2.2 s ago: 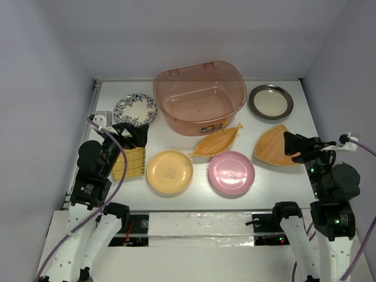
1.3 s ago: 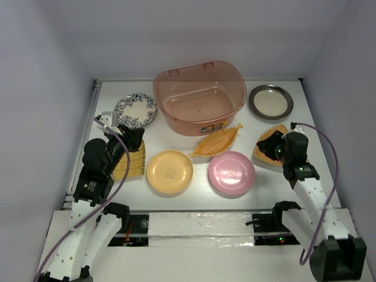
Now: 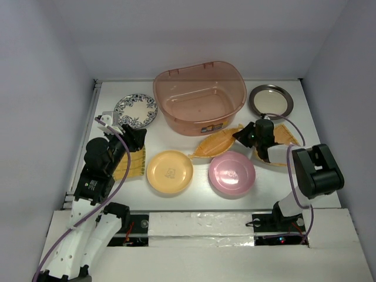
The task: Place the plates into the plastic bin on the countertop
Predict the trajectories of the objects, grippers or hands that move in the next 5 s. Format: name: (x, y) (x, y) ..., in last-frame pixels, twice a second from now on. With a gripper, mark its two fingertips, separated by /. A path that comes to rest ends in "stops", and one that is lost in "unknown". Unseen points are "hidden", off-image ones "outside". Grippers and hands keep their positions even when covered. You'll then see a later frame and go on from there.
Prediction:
leaf-shaped woven plate: (216, 143) (223, 139) (210, 81) (196, 98) (199, 109) stops
round yellow plate: (170, 172) (170, 172) (170, 172) (170, 172) (170, 172) (170, 172) (170, 172) (171, 169) (180, 140) (192, 99) (196, 99)
robot's left gripper: (137, 129)/(145, 129) (132, 129)/(143, 128) (131, 129)/(144, 129) (133, 130)/(145, 129) (133, 130)/(145, 129) (132, 130)/(143, 129) (131, 129)/(132, 128) (129, 129)/(134, 128) (129, 129)/(134, 129) stops
robot's right gripper: (233, 135)/(233, 135) (241, 125)/(241, 125) (229, 69)/(230, 69) (213, 86)/(213, 86) (210, 95)/(214, 97) (211, 86)/(217, 88) (192, 158)/(192, 158) (189, 166)/(192, 166) (200, 141)/(200, 141) (216, 69)/(216, 69) (217, 95)/(217, 95)

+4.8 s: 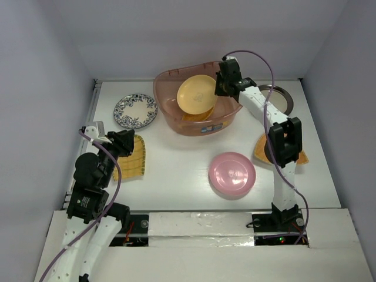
round yellow plate: (197, 95) (194, 105) (193, 105) (193, 105) (193, 105) (193, 105) (193, 105) (193, 105) (187, 105) stops
green-edged woven tray: (129, 157) (129, 157) (129, 157) (129, 157) (127, 157) (140, 140) (178, 102) (192, 94) (185, 103) stops
robot's left gripper: (127, 130)/(133, 129) (126, 130)/(132, 130) (127, 130)/(129, 130) (122, 130)/(125, 130) (121, 131)/(126, 130) (121, 131)/(126, 130) (122, 131)/(128, 130) (141, 132)/(148, 132) (177, 152)/(186, 153) (199, 167)/(210, 169) (210, 167)/(213, 167)
robot's right gripper: (218, 91)/(218, 91) (216, 101)/(219, 101) (199, 97)/(199, 97) (146, 164)/(156, 163) (142, 161)/(148, 162) (157, 157)/(157, 157) (207, 91)/(207, 91) (205, 98)/(205, 98) (202, 93)/(210, 95) (226, 96)/(226, 96) (229, 124)/(230, 124)

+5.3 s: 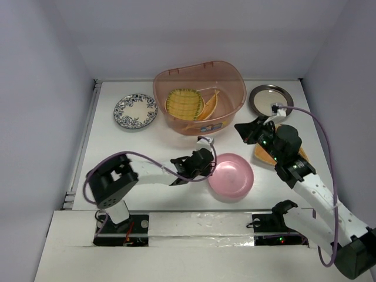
round pink plate: (230, 176) (219, 150) (210, 120) (201, 98) (195, 103) (193, 103) (193, 103) (193, 103) (193, 103) (193, 103) (194, 106)
fan-shaped woven plate: (280, 147) (280, 147) (280, 147) (280, 147) (280, 147) (280, 147) (281, 148) (284, 149) (248, 129) (211, 103) (198, 99)
robot's left gripper: (210, 165)/(212, 166) (190, 127)/(192, 127) (179, 89)/(181, 88) (181, 92)/(184, 92) (178, 96)/(185, 95) (248, 128)/(252, 130) (252, 147)/(261, 150) (259, 151)/(262, 151) (247, 125)/(249, 125) (187, 88)/(189, 88) (175, 99)/(181, 97)
robot's right gripper: (235, 124)/(235, 124) (249, 125)/(249, 125) (255, 128)/(255, 128) (253, 130)/(253, 130) (260, 130)/(260, 130) (289, 126)/(289, 126) (283, 129)/(285, 129) (277, 130)/(278, 130) (281, 130)/(282, 131) (272, 130)/(274, 130) (258, 129)/(259, 129)

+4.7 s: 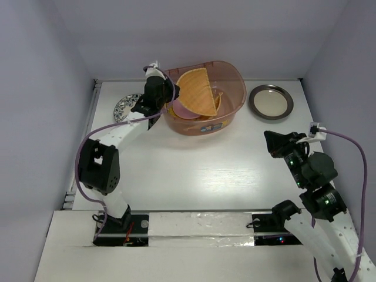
round yellow plate: (185, 105) hidden hidden (177, 112) stops
green-edged woven tray: (184, 105) (179, 109) (177, 111) stops
round pink plate: (193, 103) (195, 108) stops
fan-shaped woven plate: (197, 92) (199, 103) (199, 108) stops
silver-rimmed cream plate: (271, 102) (271, 102) (271, 102) (271, 102) (271, 102) (270, 101) (268, 100) (268, 101) (269, 100) (270, 99) (220, 97)
translucent pink plastic bin: (200, 98) (195, 103) stops
robot's left gripper: (177, 87)/(179, 87) (171, 102)/(184, 97) (178, 113)/(192, 112) (173, 118)/(177, 118) (168, 120)/(173, 120) (163, 121)/(169, 121) (160, 122)/(165, 121) (160, 125)/(165, 124) (155, 124)/(161, 123) (147, 126)/(153, 124) (132, 114)/(141, 110)
robot's right gripper: (265, 130)/(266, 131) (255, 125)/(255, 125) (273, 119)/(273, 120) (286, 112)/(289, 120) (277, 116)/(279, 124) (276, 115)/(277, 119) (276, 114)/(276, 114) (279, 130)/(279, 130) (283, 132)/(283, 132) (287, 116)/(287, 116) (236, 93)/(236, 93)

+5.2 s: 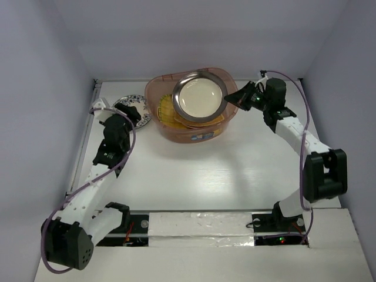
silver-rimmed cream plate: (200, 97) (201, 102) (199, 104) (198, 106) (198, 106) (198, 106) (198, 106) (198, 106) (198, 106) (199, 105) (203, 104)
blue floral plate: (132, 112) (132, 112) (132, 112) (132, 112) (132, 111) (122, 106) (106, 89) (166, 84) (192, 96) (197, 103) (204, 103)
robot's left gripper: (124, 114)/(133, 107) (118, 125)/(124, 116) (119, 134)/(125, 124) (121, 132)/(125, 124) (123, 127)/(124, 125) (110, 118)/(110, 117) (95, 105)/(96, 103) (149, 87)/(150, 86) (177, 94)/(179, 93) (175, 103)/(179, 101) (157, 85)/(175, 77)
robot's right gripper: (226, 97)/(226, 97) (221, 100)/(221, 100) (211, 91)/(223, 97) (217, 90)/(227, 93) (225, 98)/(234, 99) (231, 107)/(239, 108) (239, 108)/(239, 108) (241, 112)/(241, 112) (244, 115)/(244, 115) (243, 115)/(245, 115) (249, 118)/(259, 118)

